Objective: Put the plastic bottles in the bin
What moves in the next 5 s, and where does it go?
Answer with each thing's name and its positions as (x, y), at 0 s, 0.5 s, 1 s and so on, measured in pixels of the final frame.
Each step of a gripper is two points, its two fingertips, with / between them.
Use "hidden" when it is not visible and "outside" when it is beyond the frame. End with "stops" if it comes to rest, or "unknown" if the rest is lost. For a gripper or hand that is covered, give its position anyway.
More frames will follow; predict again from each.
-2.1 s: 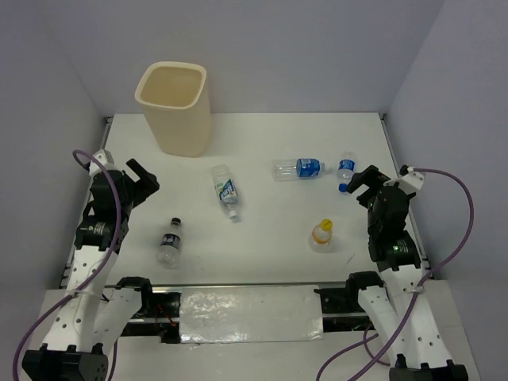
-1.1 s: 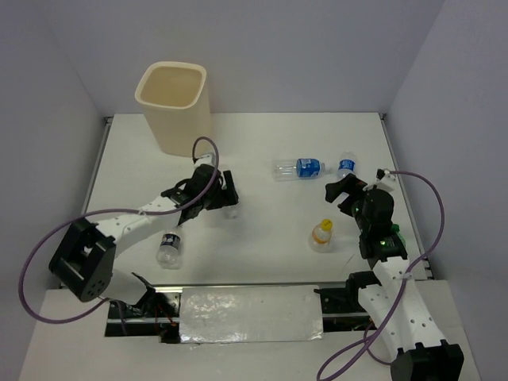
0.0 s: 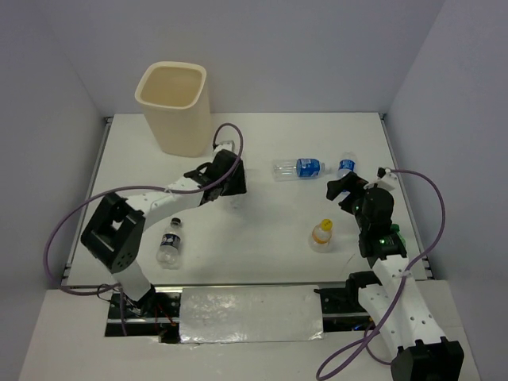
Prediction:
clear bottle with black cap: (170, 243) (170, 243) (170, 243) (170, 243) (170, 243) (173, 238) (178, 177) (178, 95) hidden hidden hidden
robot's left gripper: (228, 187)/(244, 186) (179, 76)/(197, 71) (165, 84)/(189, 77) (149, 125)/(175, 116) (154, 238)/(175, 223) (166, 242)/(180, 233) (171, 182)/(187, 175) (169, 69)/(187, 64) (159, 61)/(185, 53) (158, 119)/(184, 116) (165, 194)/(188, 193)
robot's right gripper: (330, 182)/(352, 193) (330, 184)/(353, 193) (327, 186)/(351, 195) (326, 185)/(349, 194) (323, 185)/(345, 193) (323, 185)/(345, 194) (324, 184)/(346, 194) (322, 187)/(345, 196) (320, 187)/(343, 194) (308, 174)/(333, 167) (309, 170)/(318, 147)

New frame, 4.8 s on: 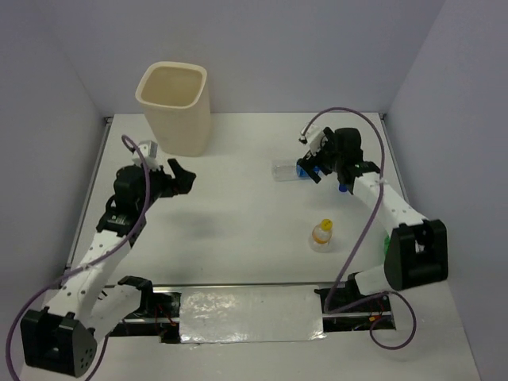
blue-label bottle with white cap: (301, 169) (301, 169) (296, 167) (264, 142) (243, 154) (239, 160) (229, 170) (225, 168) (207, 141) (169, 80) hidden
robot's left gripper: (170, 174)/(194, 173) (160, 196)/(184, 194) (160, 198)/(184, 195) (175, 192)/(195, 192) (202, 173)/(221, 177) (211, 167)/(231, 168) (216, 162)/(236, 163) (222, 157)/(236, 158) (209, 129)/(226, 128) (148, 49)/(167, 43) (147, 58)/(171, 49)
robot's right gripper: (307, 169)/(324, 148) (311, 175)/(315, 153) (307, 174)/(310, 161) (285, 144)/(293, 129) (247, 177)/(258, 168) (239, 188)/(250, 178) (237, 190)/(248, 180) (227, 198)/(236, 187) (245, 189)/(261, 173) (292, 162)/(316, 156) (318, 159)/(344, 163)

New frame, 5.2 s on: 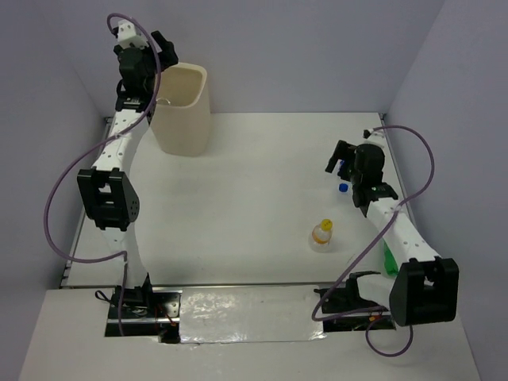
blue-label bottle with blue cap: (346, 171) (346, 171) (345, 169) (328, 164) (264, 171) (239, 182) (233, 164) (187, 95) (159, 69) hidden (179, 101)
robot's left gripper: (145, 51)/(170, 43) (161, 107)/(185, 104) (177, 156)/(198, 154) (189, 161)/(210, 160) (211, 170)/(230, 171) (230, 171)/(246, 173) (224, 151)/(242, 153) (171, 77)/(190, 73) (134, 49)/(152, 43) (145, 63)/(167, 57) (152, 54)/(178, 52)
robot's right gripper: (331, 160)/(356, 168) (337, 155)/(360, 165) (335, 173)/(351, 179) (320, 163)/(337, 164) (254, 188)/(264, 178) (231, 201)/(238, 189) (239, 188)/(253, 172) (284, 167)/(305, 161) (301, 162)/(326, 158) (304, 169)/(329, 168) (315, 202)/(342, 206)

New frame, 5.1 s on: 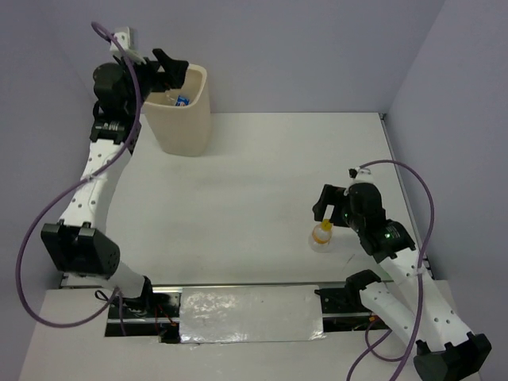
small bottle with yellow cap: (321, 236) (320, 235) (310, 233) (288, 229) (276, 226) (250, 169) (197, 101) (162, 74) (171, 103) hidden hidden
robot's left gripper: (159, 63)/(185, 62) (181, 148)/(204, 149) (207, 171)/(225, 186) (270, 208)/(270, 235) (287, 216)/(286, 231) (268, 170)/(272, 184) (178, 47)/(193, 49) (147, 60)/(168, 54) (149, 59)/(171, 54) (168, 100)/(188, 101) (169, 106)/(189, 105)
robot's right gripper: (314, 207)/(341, 211) (317, 222)/(332, 225) (315, 222)/(329, 223) (282, 216)/(289, 213) (277, 211)/(284, 208) (294, 188)/(315, 184) (352, 182)/(375, 197) (385, 193)/(408, 213) (395, 204)/(420, 223) (382, 224)/(408, 237) (378, 234)/(405, 244)

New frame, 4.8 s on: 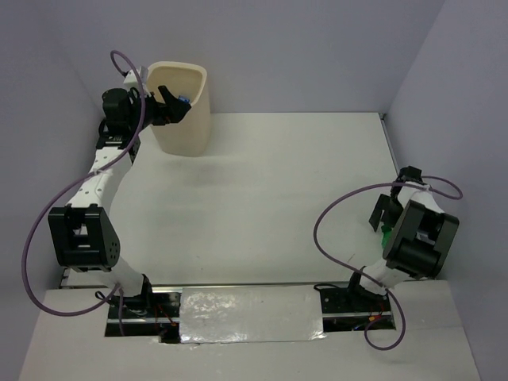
green plastic bottle: (392, 248) (387, 248) (378, 238) (315, 192) (286, 202) (275, 195) (243, 156) (169, 53) (175, 93) (168, 107) (168, 107)
robot's left gripper: (170, 106)/(190, 105) (169, 107)/(189, 105) (180, 111)/(200, 112) (261, 173)/(271, 191) (280, 192)/(288, 213) (287, 197)/(292, 212) (244, 156)/(257, 165) (168, 50)/(185, 52) (159, 61)/(177, 58) (148, 50)/(169, 48) (134, 145)/(157, 137)
robot's right gripper: (377, 231)/(404, 241) (388, 239)/(400, 243) (379, 218)/(389, 222) (316, 168)/(325, 167) (284, 179)/(289, 176) (280, 176)/(285, 173) (317, 160)/(343, 165) (356, 163)/(383, 176) (352, 166)/(380, 178) (357, 166)/(384, 179) (353, 174)/(378, 189)

